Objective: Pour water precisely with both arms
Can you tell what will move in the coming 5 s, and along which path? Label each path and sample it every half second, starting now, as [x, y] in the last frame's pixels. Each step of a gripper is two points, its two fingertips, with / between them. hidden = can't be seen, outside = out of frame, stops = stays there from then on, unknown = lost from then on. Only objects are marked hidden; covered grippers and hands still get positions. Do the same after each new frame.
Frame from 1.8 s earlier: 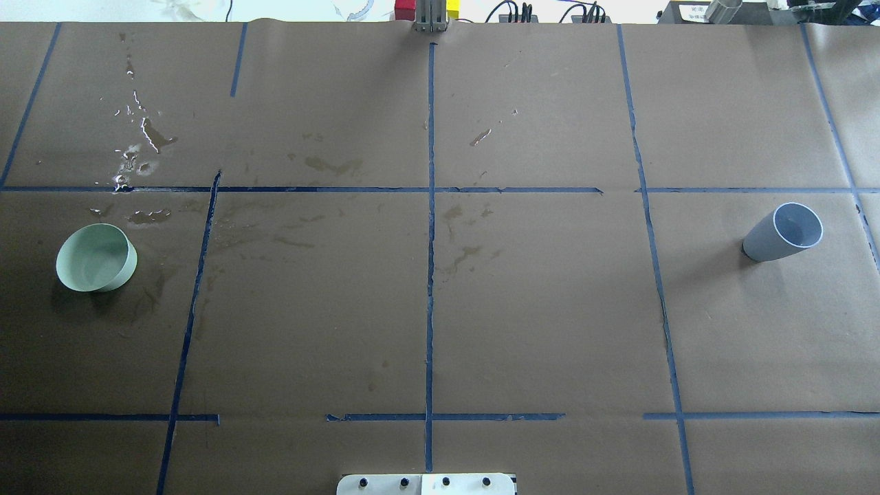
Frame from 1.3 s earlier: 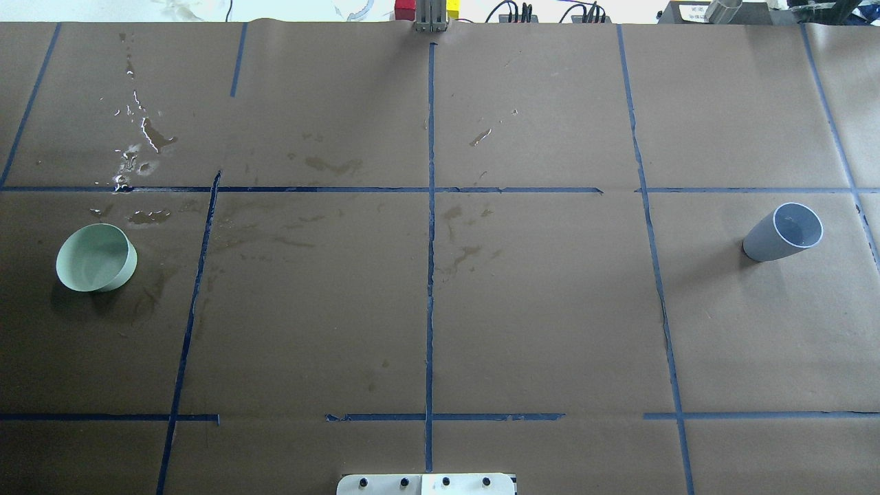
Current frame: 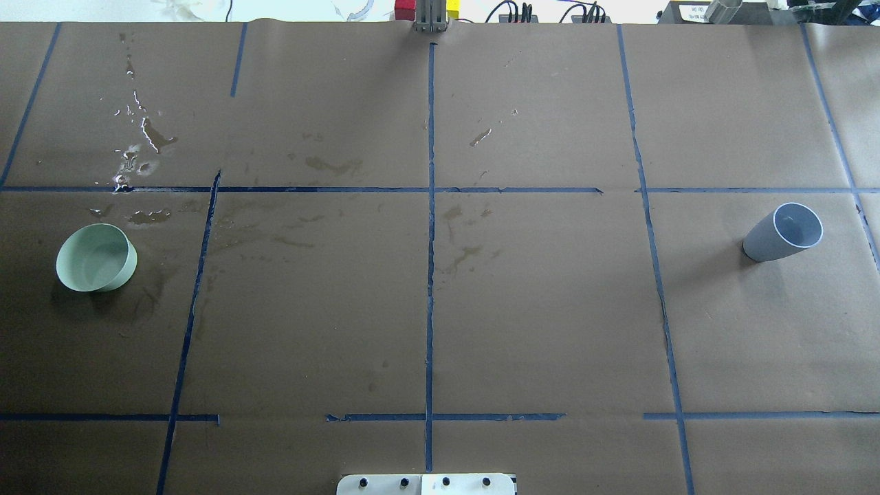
pale green bowl: [96, 257] [96, 257] [96, 257] [96, 257] [97, 258] [100, 260] [151, 244] [270, 237] [383, 255] [420, 243] [428, 237]
robot's left gripper: outside outside outside outside/[42, 260] [37, 265]/[82, 262] [60, 269]/[80, 268] [110, 243]/[111, 243] [241, 241]/[243, 241] [352, 260]/[354, 260] [389, 243]/[391, 244] [397, 239]/[398, 239]

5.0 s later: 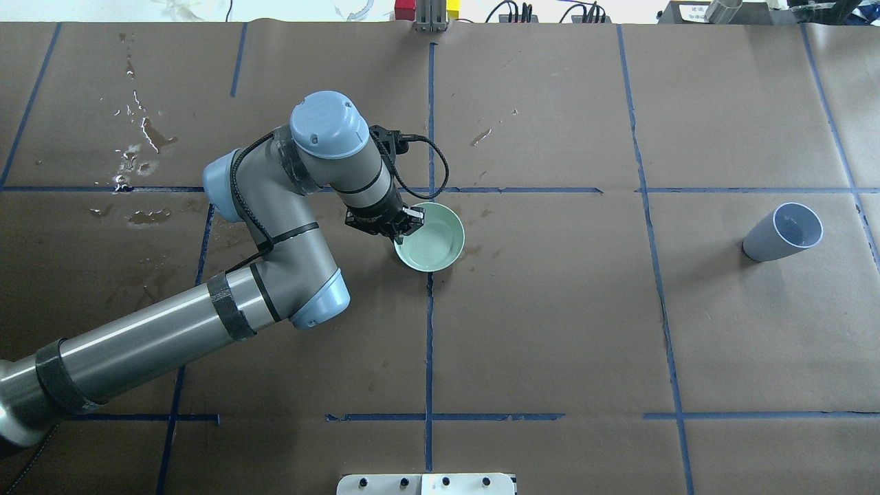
robot's left gripper: [397, 239]/[398, 239] [400, 234]/[410, 233] [380, 230]/[427, 223] [338, 240]/[385, 232] [295, 247]/[343, 238] [257, 240]/[304, 230] [239, 234]/[287, 223] stops
robot's right gripper: outside outside outside outside [824, 266]/[874, 256] [794, 273]/[847, 266] [792, 276]/[844, 271] [788, 269]/[845, 262] [789, 268]/[843, 260] [780, 263]/[834, 255] [768, 261]/[821, 253]

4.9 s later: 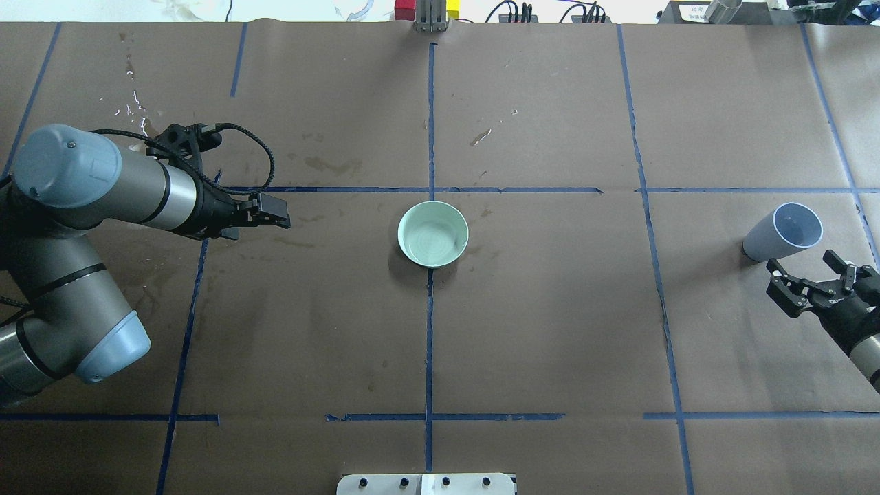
tall blue-grey cup: [782, 232] [782, 232] [782, 232] [781, 230] [782, 230] [784, 230] [783, 230] [783, 230] [782, 230] [782, 227] [749, 214]
robot's right gripper: [771, 261]/[824, 253] [758, 263]/[811, 254] [758, 264]/[810, 253] [755, 247]/[807, 239] [760, 237]/[812, 230] [764, 235]/[816, 229] [758, 234]/[810, 227] [757, 232]/[808, 226] [753, 231]/[805, 224] [751, 227]/[802, 221] [745, 219]/[789, 213]

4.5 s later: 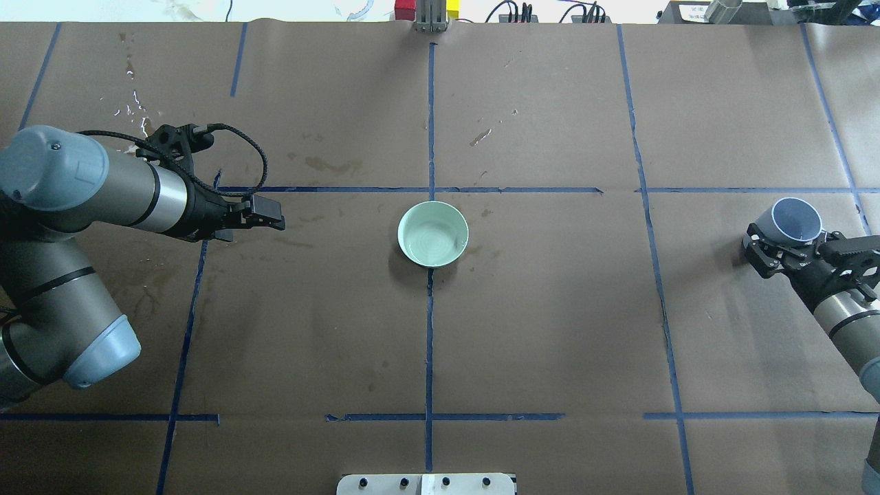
tall blue-grey cup: [782, 227] [747, 213] [711, 198] [666, 193] [602, 207] [538, 221] [507, 220] [500, 216] stops
robot's left gripper: [233, 234]/[281, 223] [233, 234]/[281, 223] [222, 239]/[270, 229] [211, 245]/[259, 234] [178, 258]/[228, 247] [160, 267]/[211, 256] [160, 266]/[210, 255] [160, 265]/[211, 254] [161, 265]/[211, 254] [153, 268]/[205, 257] [151, 270]/[203, 259]
robot's right gripper: [752, 227]/[801, 221] [743, 217]/[787, 211] [701, 197]/[745, 188] [626, 194]/[672, 183] [557, 210]/[604, 198] [511, 229]/[556, 214] [485, 225]/[527, 206] [486, 222]/[522, 201] [486, 223]/[516, 199] [484, 222]/[508, 195] [488, 221]/[507, 193]

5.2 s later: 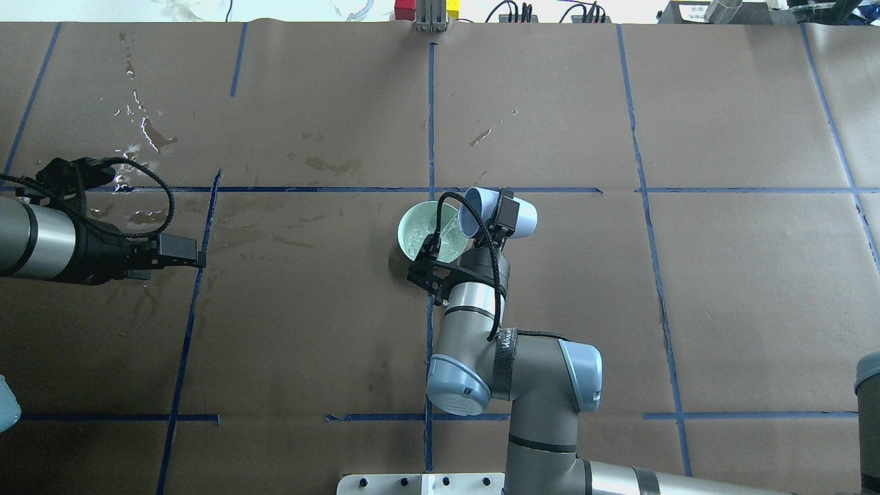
tall blue-grey cup: [498, 214] [494, 214] [484, 210] [513, 210] [607, 221] [729, 231] [800, 249] [804, 252] [801, 253] [797, 255] [794, 257]
robot's right gripper: [489, 222]/[507, 193] [483, 220]/[505, 192] [469, 216]/[503, 195] [481, 213]/[524, 199] [565, 220]/[611, 212] [698, 231]/[745, 225] [766, 247]/[811, 242] [772, 250]/[817, 244] [766, 251]/[810, 245] stops

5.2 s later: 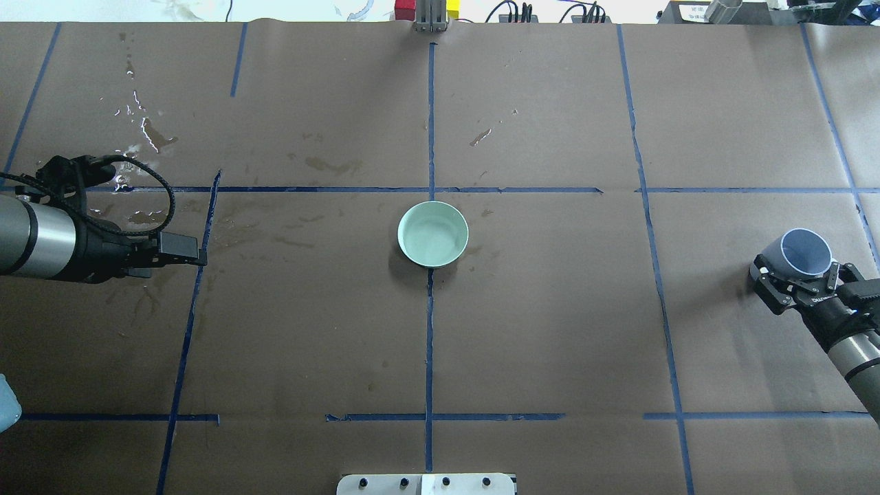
robot's left gripper: [152, 269]/[204, 258] [153, 269]/[204, 258] [152, 269]/[203, 258] [153, 271]/[204, 260] [167, 271]/[218, 260] [231, 276]/[286, 264] [302, 284]/[356, 274] [343, 279]/[396, 269] [363, 268]/[412, 256] [378, 252]/[418, 237] [387, 250]/[412, 240]
robot's right gripper: [759, 257]/[810, 250] [760, 261]/[810, 253] [767, 270]/[816, 261] [782, 284]/[829, 273] [814, 312]/[858, 298] [841, 325]/outside [868, 312]/outside outside outside outside outside

